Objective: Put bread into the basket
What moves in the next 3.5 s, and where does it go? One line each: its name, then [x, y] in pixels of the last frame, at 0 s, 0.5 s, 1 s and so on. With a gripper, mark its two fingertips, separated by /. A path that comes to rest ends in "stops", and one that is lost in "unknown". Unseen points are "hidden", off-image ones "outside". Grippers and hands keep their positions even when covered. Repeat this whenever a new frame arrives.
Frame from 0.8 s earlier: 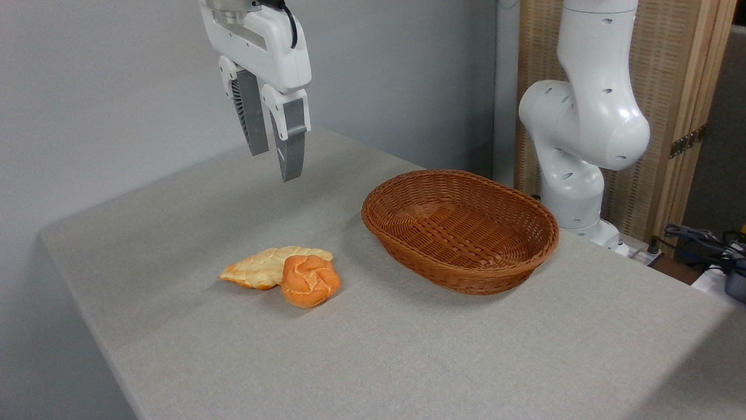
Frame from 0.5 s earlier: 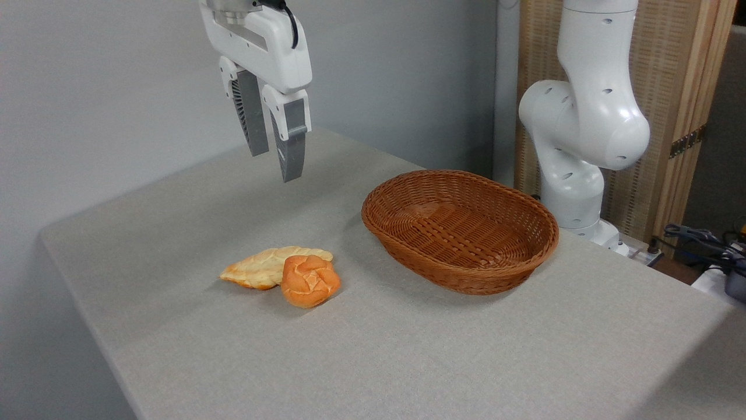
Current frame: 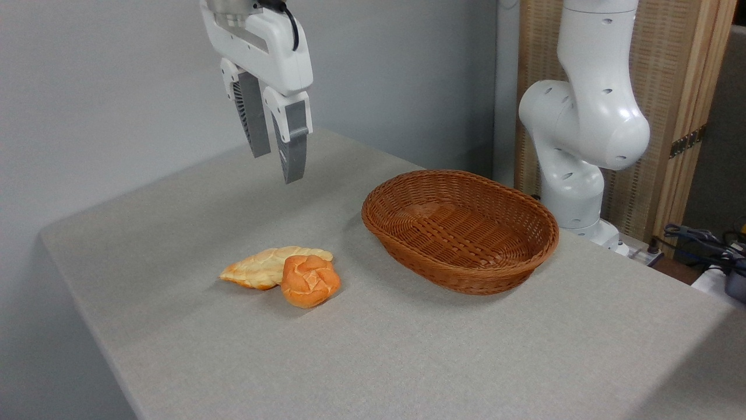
round orange bread roll: [310, 281] [310, 281] [310, 292] [309, 299] [303, 291] [301, 260] [350, 203] [396, 202]
robot gripper: [261, 155]/[294, 182] [286, 224]/[315, 253] [298, 269]/[326, 298] [300, 282]/[325, 311] [296, 276]/[318, 301] [296, 246]/[314, 264] [341, 191]/[363, 206] [386, 190]/[408, 204]

